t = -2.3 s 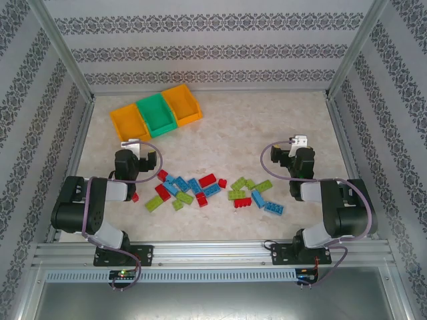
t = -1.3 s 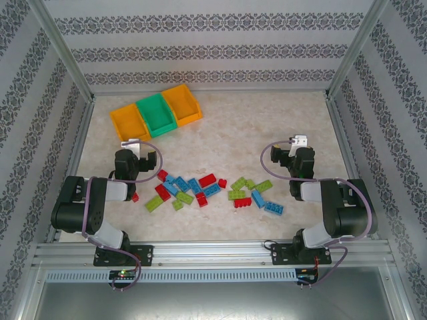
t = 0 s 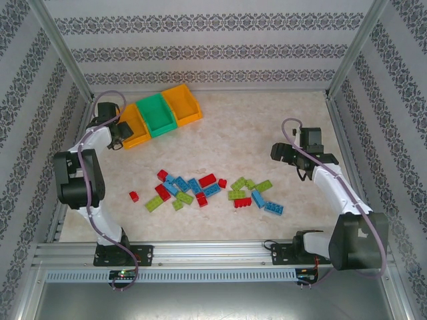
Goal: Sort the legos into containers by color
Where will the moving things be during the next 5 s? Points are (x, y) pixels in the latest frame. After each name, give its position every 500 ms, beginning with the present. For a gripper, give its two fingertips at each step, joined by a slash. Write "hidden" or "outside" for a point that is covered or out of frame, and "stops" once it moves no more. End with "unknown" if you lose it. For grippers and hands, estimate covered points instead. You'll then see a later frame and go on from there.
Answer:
orange bin: (130, 125) (148, 127) (165, 130) (180, 136) (186, 139) stops
green bin: (156, 115) (175, 120) (193, 126) (209, 135) (216, 139) stops
orange bin: (181, 105) (202, 113) (221, 123) (239, 135) (246, 139) stops
small green brick: (250, 184) (250, 184) (250, 184) (250, 184) hidden hidden hidden hidden hidden (245, 151) (245, 151)
robot's left gripper: (114, 141)/(126, 133) (124, 138)/(126, 137) (160, 141)/(162, 141) (170, 145)/(172, 145) (167, 147)/(176, 146) (163, 148)/(174, 146) (163, 148)/(174, 146) (158, 149)/(170, 148) (148, 156)/(166, 154) (150, 158)/(168, 157) (152, 173)/(167, 170)
robot's right gripper: (275, 151)/(295, 156) (275, 160)/(295, 165) (273, 161)/(293, 166) (261, 174)/(281, 177) (248, 186)/(263, 183) (247, 187)/(259, 184) (248, 187)/(254, 185) (251, 160)/(256, 159) (245, 146)/(250, 146) (241, 146)/(251, 147) (239, 146)/(252, 146)

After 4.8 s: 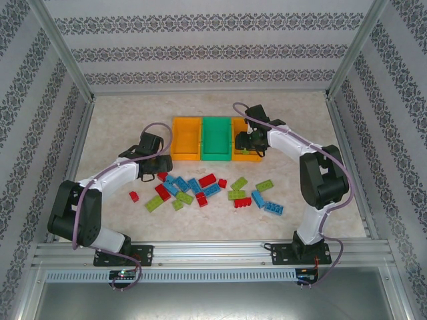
red brick: (163, 175) (163, 175) hidden hidden hidden hidden hidden (183, 147) stops
robot's left gripper: (152, 166)/(167, 164) (154, 178)/(168, 172) (157, 180)/(169, 173) (158, 181)/(168, 176) (159, 178)/(167, 175) (169, 152)/(177, 150) (180, 140)/(190, 139) (175, 144)/(191, 143) (165, 150)/(187, 149) stops
robot's right gripper: (240, 146)/(252, 147) (239, 146)/(252, 147) (239, 147)/(252, 148) (239, 146)/(252, 147) (239, 147)/(252, 148) (236, 148)/(249, 148) (241, 155)/(256, 154) (243, 168)/(259, 165) (246, 175)/(262, 174) (258, 179)/(276, 185) (258, 182)/(274, 194)

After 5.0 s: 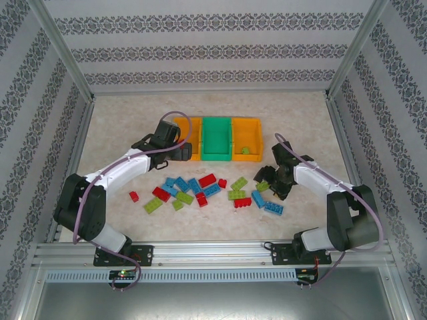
long green brick: (264, 186) (264, 186) (264, 186) (266, 178) (258, 141) (253, 134) (249, 137) (244, 139) stops
robot's left gripper: (163, 148)/(186, 150) (162, 151)/(185, 154) (159, 152)/(182, 155) (157, 151)/(180, 154) (147, 159)/(171, 159) (139, 174)/(164, 171) (125, 193)/(149, 184) (125, 202)/(146, 192) (127, 202)/(142, 193) (134, 198)/(139, 195) (143, 151)/(149, 149)
robot's right gripper: (258, 182)/(274, 194) (256, 179)/(270, 190) (259, 182)/(270, 190) (263, 182)/(270, 186) (256, 135)/(264, 137) (245, 136)/(253, 137) (240, 136)/(254, 136) (236, 134)/(254, 135) (237, 131)/(256, 132) (242, 134)/(260, 135) (247, 149)/(265, 150)

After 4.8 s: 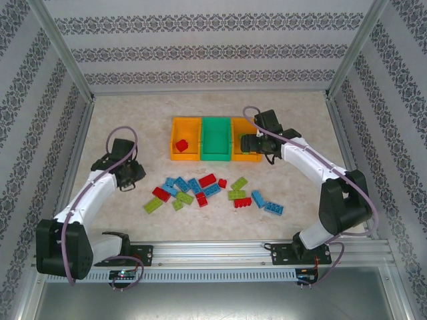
small red brick: hidden hidden (193, 134) (183, 137) hidden hidden hidden (181, 137) stops
long red brick: (242, 202) (242, 202) (242, 202) (242, 202) (242, 202) (242, 202) hidden hidden (195, 133) (189, 141) (191, 146)
robot's left gripper: (134, 177)/(139, 174) (177, 129)/(182, 128) (181, 132)/(192, 130) (180, 138)/(196, 136) (175, 139)/(193, 137) (172, 137)/(190, 135) (165, 142)/(184, 141) (151, 159)/(173, 158) (150, 172)/(172, 172) (156, 177)/(176, 179) (160, 183)/(180, 189)
robot's right gripper: (246, 145)/(264, 146) (246, 156)/(263, 156) (237, 184)/(255, 181) (236, 204)/(256, 202) (236, 206)/(256, 204) (236, 204)/(251, 202) (224, 188)/(239, 186) (189, 142)/(202, 144) (185, 129)/(197, 133) (183, 130)/(197, 135) (187, 129)/(201, 135)

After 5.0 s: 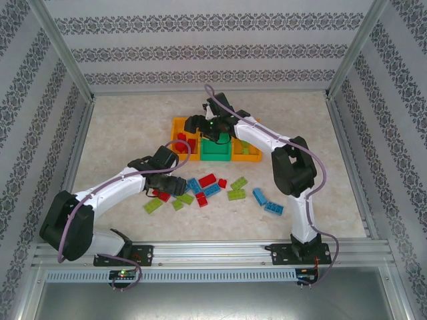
long blue brick: (169, 190) hidden hidden hidden hidden hidden hidden hidden (215, 145) stops
robot's left gripper: (160, 183)/(180, 189) (160, 187)/(179, 193) (161, 186)/(178, 192) (162, 187)/(177, 193) (163, 187)/(177, 193) (163, 177)/(177, 183) (191, 147)/(205, 151) (211, 135)/(224, 138) (208, 134)/(229, 137) (196, 133)/(219, 136) (181, 136)/(205, 139)
robot's right gripper: (187, 129)/(201, 135) (212, 121)/(226, 129) (233, 131)/(247, 140) (253, 133)/(267, 143) (262, 136)/(276, 147) (264, 138)/(278, 149) (265, 151)/(279, 162) (254, 175)/(271, 181) (233, 185)/(248, 180) (229, 187)/(244, 181) (226, 196)/(245, 193)

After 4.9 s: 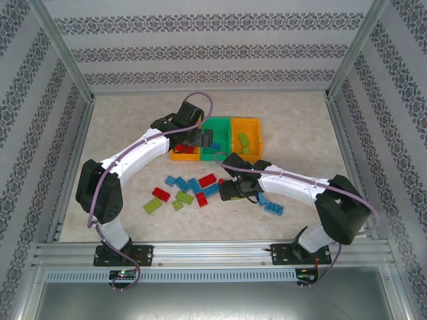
long green brick: (236, 195) hidden hidden hidden (243, 145) stops
robot's left gripper: (183, 136)/(206, 138) (177, 139)/(201, 142) (169, 141)/(194, 144) (157, 157)/(182, 159) (151, 176)/(175, 177) (160, 182)/(182, 185) (168, 189)/(188, 186) (171, 191)/(188, 182) (173, 189)/(187, 180) (175, 187)/(185, 181) (177, 184)/(183, 180)
robot's right gripper: (226, 195)/(244, 191) (229, 199)/(246, 196) (230, 190)/(244, 188) (239, 147)/(252, 148) (238, 143)/(253, 145) (236, 143)/(254, 144) (235, 142)/(253, 144) (235, 144)/(253, 146) (237, 143)/(255, 146) (238, 142)/(256, 145) (240, 140)/(257, 143)

